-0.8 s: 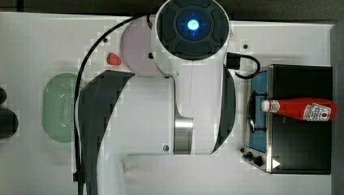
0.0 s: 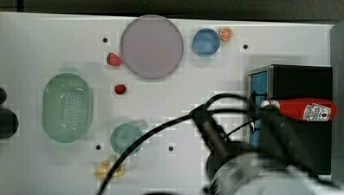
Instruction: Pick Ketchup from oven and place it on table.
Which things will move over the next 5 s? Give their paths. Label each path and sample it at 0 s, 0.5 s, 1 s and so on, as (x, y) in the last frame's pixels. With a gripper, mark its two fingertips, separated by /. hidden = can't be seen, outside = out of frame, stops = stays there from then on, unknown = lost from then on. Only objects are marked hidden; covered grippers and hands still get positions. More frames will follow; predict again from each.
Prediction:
red ketchup bottle: (302, 109) (302, 109) (302, 109) (302, 109) (302, 108) (301, 106) (287, 102) (271, 99) (263, 97) hidden hidden
gripper: (228, 158)/(203, 118) (278, 138)/(271, 103) (320, 142)/(320, 111) (330, 121)/(333, 91) (313, 118)/(315, 90) (313, 117)/(316, 97) (315, 120)/(318, 98) (320, 114)/(318, 88) (244, 86)/(233, 62) (183, 102)/(170, 83) (189, 113)/(179, 98)

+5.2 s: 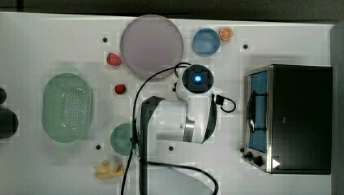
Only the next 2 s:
gripper: (192, 113)/(183, 97) (193, 124)/(182, 105) (188, 110)/(174, 90) (194, 81)/(172, 47) (199, 94)/(176, 56)

